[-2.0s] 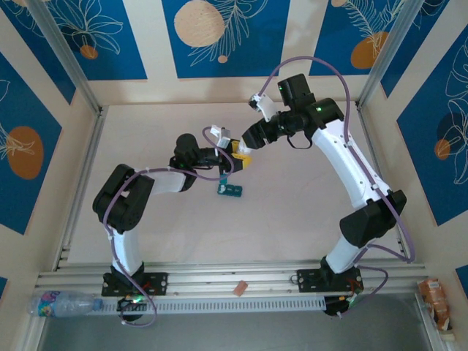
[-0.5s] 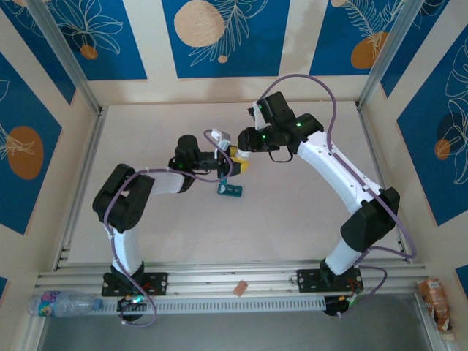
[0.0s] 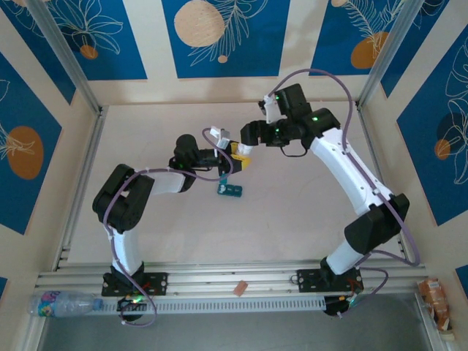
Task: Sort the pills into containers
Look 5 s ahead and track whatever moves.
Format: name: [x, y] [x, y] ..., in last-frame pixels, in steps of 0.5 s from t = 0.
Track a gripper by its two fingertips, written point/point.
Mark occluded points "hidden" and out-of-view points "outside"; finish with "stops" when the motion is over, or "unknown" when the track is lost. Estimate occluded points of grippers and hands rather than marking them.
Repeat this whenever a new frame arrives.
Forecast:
robot's right gripper: [243, 139]/[260, 139] [248, 137]/[261, 130] [244, 139]/[255, 132] [242, 141]/[250, 136] [236, 152]/[244, 147] [238, 150]/[251, 144] [242, 145]/[254, 140] [244, 144]/[251, 140] [243, 146]/[251, 147] [240, 143]/[258, 146] [243, 142]/[258, 134]

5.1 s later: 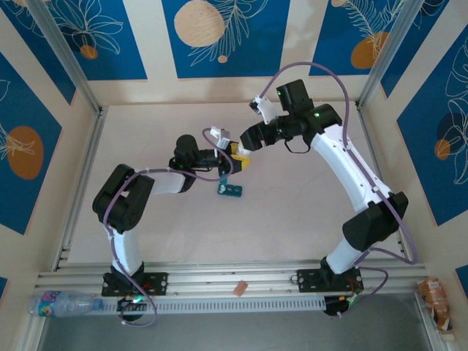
robot's right gripper: [242, 141]/[256, 133] [240, 142]/[252, 134] [241, 142]/[249, 137] [240, 142]/[249, 140] [239, 140]/[252, 139] [244, 130]/[261, 124] [242, 142]/[254, 134] [240, 143]/[251, 136] [240, 142]/[247, 139] [240, 143]/[249, 144] [240, 131]/[259, 131]

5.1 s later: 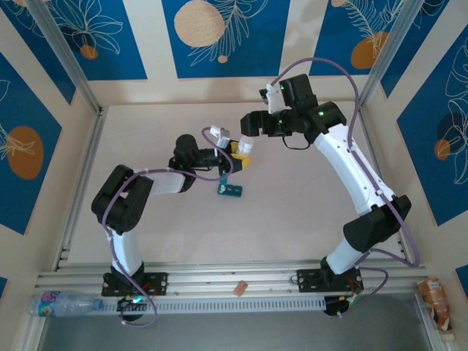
robot's right gripper: [242, 129]/[260, 128] [241, 141]/[256, 133] [241, 142]/[251, 137] [242, 143]/[251, 142] [240, 141]/[254, 143] [245, 138]/[260, 133] [243, 143]/[256, 135] [243, 142]/[250, 138] [240, 142]/[249, 142] [238, 138]/[253, 139] [245, 134]/[261, 127]

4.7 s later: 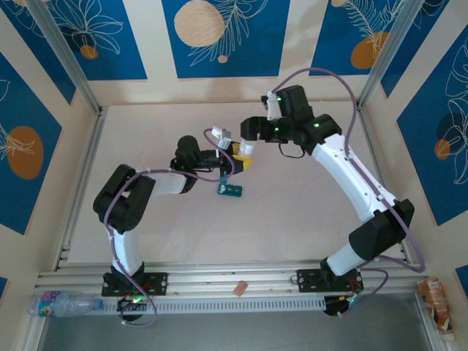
robot's right gripper: [243, 131]/[260, 131] [242, 140]/[257, 131] [244, 142]/[255, 136] [244, 142]/[251, 138] [242, 142]/[251, 142] [246, 131]/[262, 133] [246, 138]/[261, 132] [244, 143]/[256, 137] [244, 143]/[251, 140] stops

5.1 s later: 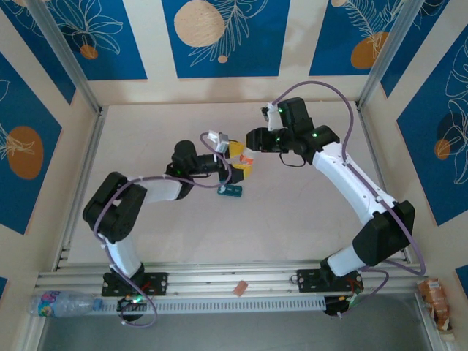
white pill bottle with orange label: [249, 154] [269, 148] [279, 152] [282, 164] [279, 169] hidden hidden hidden [278, 172] stops
robot's left gripper: [247, 150]/[251, 168] [234, 151]/[244, 170] [221, 152]/[237, 168] [215, 147]/[233, 162] [211, 141]/[231, 156] [201, 142]/[224, 152] [200, 145]/[223, 152] [199, 141]/[222, 148] [198, 133]/[222, 140] [199, 136]/[221, 144] [203, 137]/[225, 145]
robot's right gripper: [247, 141]/[256, 141] [270, 134]/[279, 136] [281, 142]/[290, 143] [282, 150]/[291, 151] [276, 158]/[285, 159] [277, 161]/[286, 163] [273, 163]/[291, 168] [271, 142]/[289, 148] [249, 147]/[267, 150] [238, 169]/[255, 170] [238, 173]/[255, 174]

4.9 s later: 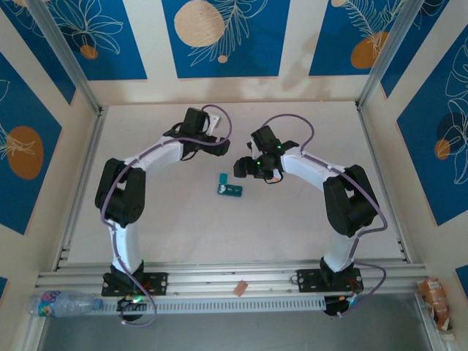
robot's left gripper: [203, 136]/[224, 144] [202, 147]/[223, 155] [202, 153]/[222, 161] [209, 156]/[219, 160] [217, 159]/[217, 159] [221, 163]/[221, 163] [225, 168]/[225, 168] [226, 171]/[226, 172] [225, 175]/[226, 175] [224, 184]/[225, 184] [223, 188]/[223, 189]
robot's right gripper: [238, 174]/[254, 175] [239, 178]/[256, 178] [237, 183]/[254, 183] [235, 187]/[252, 186] stops

